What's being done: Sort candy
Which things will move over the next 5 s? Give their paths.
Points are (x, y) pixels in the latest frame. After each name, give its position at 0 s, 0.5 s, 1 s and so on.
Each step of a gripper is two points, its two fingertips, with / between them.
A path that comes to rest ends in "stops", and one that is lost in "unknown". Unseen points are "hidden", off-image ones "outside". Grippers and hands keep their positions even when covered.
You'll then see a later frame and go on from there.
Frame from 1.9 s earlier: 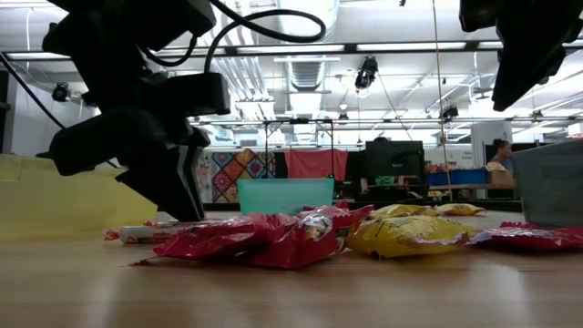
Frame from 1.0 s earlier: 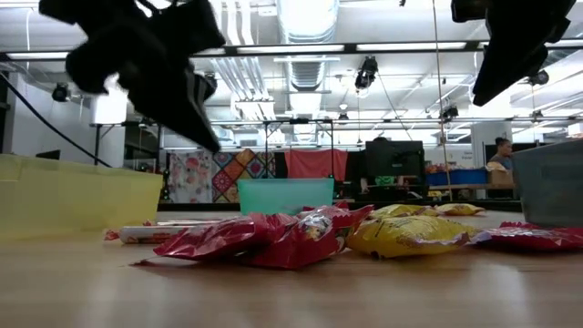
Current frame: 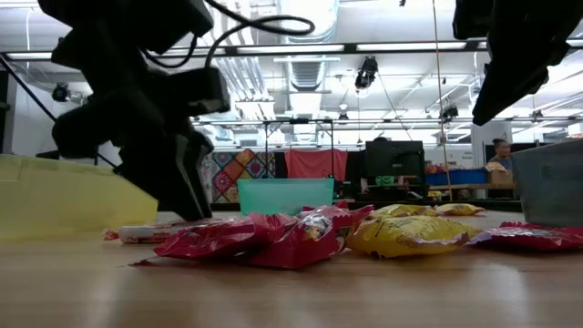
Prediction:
Smarties candy roll: (199, 222) (215, 190) (234, 165) (263, 168) (286, 172) (285, 177) hidden hidden hidden hidden hidden
robot's left gripper: (203, 219)/(195, 222) (195, 233)/(194, 233) (243, 134)/(243, 134) (273, 131)/(273, 131) (281, 173)/(281, 173) (280, 177)/(280, 178) (282, 163)/(282, 164) (293, 101)/(292, 98) (255, 75)/(253, 69) (187, 66)/(185, 58) (176, 65)/(175, 59)
robot's right gripper: (479, 115)/(479, 122) (477, 113)/(477, 121) (474, 112)/(474, 120) (467, 110)/(467, 117) (463, 108)/(464, 116) (462, 108)/(463, 115) (462, 108)/(462, 115) (458, 106)/(460, 113) (448, 105)/(452, 113) (414, 128)/(422, 132) (405, 182)/(415, 181)

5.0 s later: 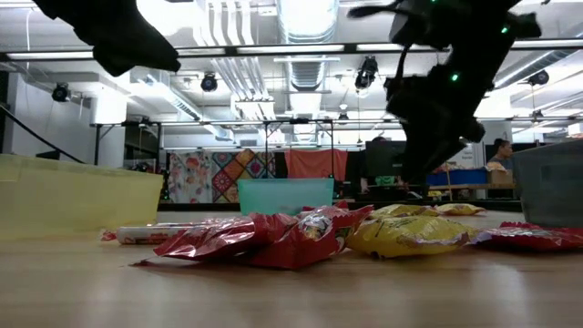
yellow Sour Patch packet: (402, 214) (402, 214) (399, 210) (393, 190) (364, 119) (336, 49) (322, 36) (311, 38) (159, 69) (11, 118) hidden
robot's left gripper: (176, 65)/(175, 59) (158, 94)/(155, 91) (161, 95)/(159, 91) (189, 49)/(188, 40) (218, 27)/(216, 15) (285, 23)/(287, 11) (306, 22)/(307, 16) (299, 19)/(299, 19) (161, 58)/(161, 58) outside outside
robot's right gripper: (405, 182)/(415, 181) (397, 211)/(408, 208) (400, 226)/(406, 224) (395, 190)/(395, 190) (352, 75)/(351, 75) (335, 33)/(335, 33) (331, 25)/(331, 25) (328, 9)/(323, 28) (335, 27)/(331, 56) (337, 39)/(334, 67) (337, 39)/(334, 67)

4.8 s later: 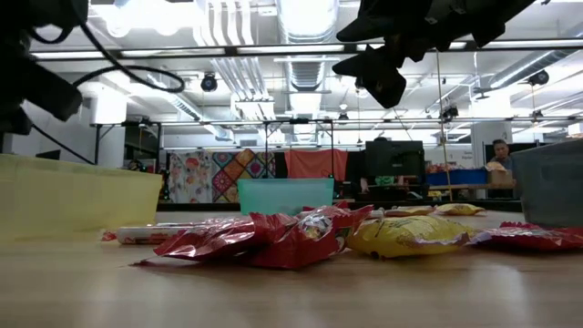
Smarties candy roll: (366, 216) (366, 216) (366, 216) (366, 216) (366, 216) (368, 216) (364, 208) (350, 189) (306, 145) (272, 123) (275, 157)
robot's left gripper: outside outside (154, 80)/(149, 74) (222, 49)/(221, 44) (221, 61)/(223, 58) (218, 64)/(220, 61) (216, 64)/(218, 61) (213, 68)/(215, 65) (215, 59)/(217, 55) (216, 54)/(218, 48) (204, 44)/(205, 38)
robot's right gripper: (337, 39)/(334, 67) (337, 39)/(334, 67) (352, 116)/(361, 129) (382, 146)/(380, 146) (372, 200)/(368, 195) (374, 219)/(369, 215) (372, 218)/(372, 218) (353, 185)/(352, 185) (287, 123)/(287, 123) (271, 114)/(271, 114) (281, 151)/(281, 151)

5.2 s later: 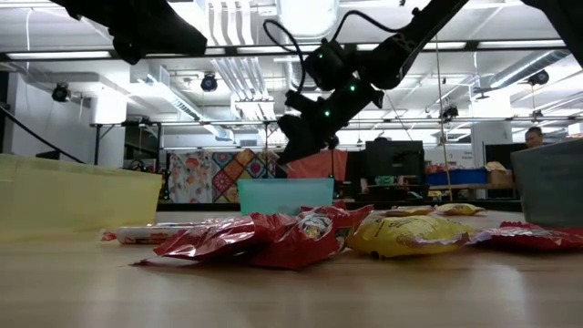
robot's left gripper: (203, 49)/(204, 43) (206, 59)/(207, 53) (215, 89)/(224, 73) (231, 148)/(246, 140) (209, 202)/(224, 208) (211, 213)/(222, 218) (217, 218)/(217, 218) (248, 178)/(248, 178) (217, 191)/(217, 191) (215, 222)/(215, 222) (224, 235)/(224, 235)
robot's right gripper: (281, 162)/(282, 161) (280, 150)/(289, 152) (331, 117)/(335, 125) (384, 63)/(383, 80) (377, 62)/(377, 77) (375, 61)/(375, 76) (379, 70)/(379, 85) (363, 79)/(365, 96) (325, 142)/(339, 158) (282, 184)/(298, 195) (262, 206)/(279, 216)

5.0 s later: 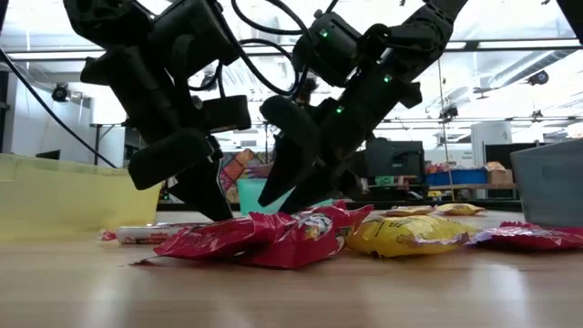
robot's left gripper: (224, 235)/(224, 235) (224, 237)/(224, 237) (222, 229)/(222, 229) (203, 205)/(203, 205) (200, 229)/(200, 229) (199, 240)/(199, 240) (199, 241)/(199, 241) stops
robot's right gripper: (262, 206)/(279, 216) (240, 215)/(255, 226) (251, 222)/(252, 222) (266, 195)/(266, 195) (275, 200)/(277, 201) (271, 212)/(273, 213) (274, 214)/(275, 215) (270, 209)/(272, 211) (268, 207)/(270, 208) (266, 204)/(268, 206) (264, 201)/(273, 210)

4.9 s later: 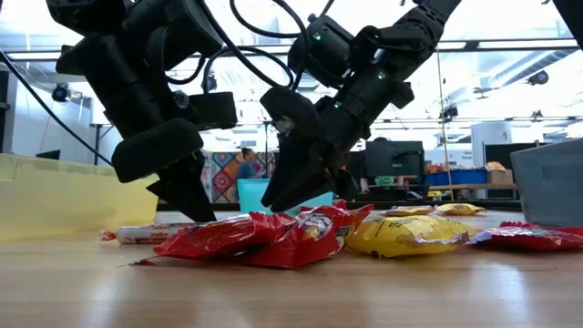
red candy packet: hidden hidden (246, 216) (249, 205) (276, 186) (392, 170) (508, 154) hidden hidden hidden hidden
robot's left gripper: (203, 239)/(203, 239) (203, 239)/(203, 239) (204, 240)/(204, 240) (208, 234)/(208, 234) (206, 198)/(206, 198) (222, 151)/(222, 151) (222, 155)/(222, 155) (220, 156)/(220, 156) (208, 161)/(208, 161) (200, 166)/(195, 163) (206, 183)/(200, 179)
robot's right gripper: (265, 203)/(272, 209) (268, 203)/(283, 217) (231, 202)/(249, 223) (238, 210)/(240, 212) (273, 152)/(273, 153) (415, 70)/(415, 71) outside outside (540, 89)/(553, 106) (466, 67)/(468, 79) (462, 92)/(463, 101)

